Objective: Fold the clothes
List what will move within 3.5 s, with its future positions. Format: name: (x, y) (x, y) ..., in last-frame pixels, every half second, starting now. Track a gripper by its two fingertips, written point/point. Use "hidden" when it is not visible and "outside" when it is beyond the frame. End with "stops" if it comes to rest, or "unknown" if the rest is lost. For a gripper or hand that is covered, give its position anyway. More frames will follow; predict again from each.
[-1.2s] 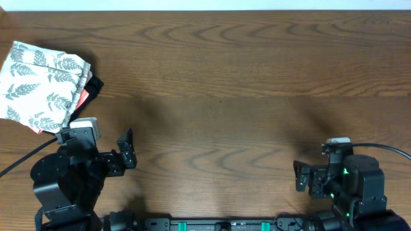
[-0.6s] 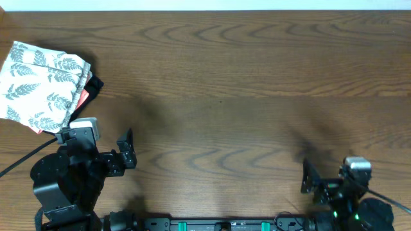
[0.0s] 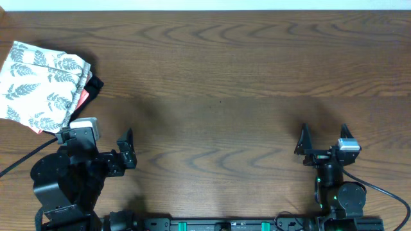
robot's left gripper: (91, 131)/(130, 129) (91, 131)/(130, 129) (91, 131)/(130, 129) (108, 141)/(145, 144) (112, 127)/(147, 130) stops

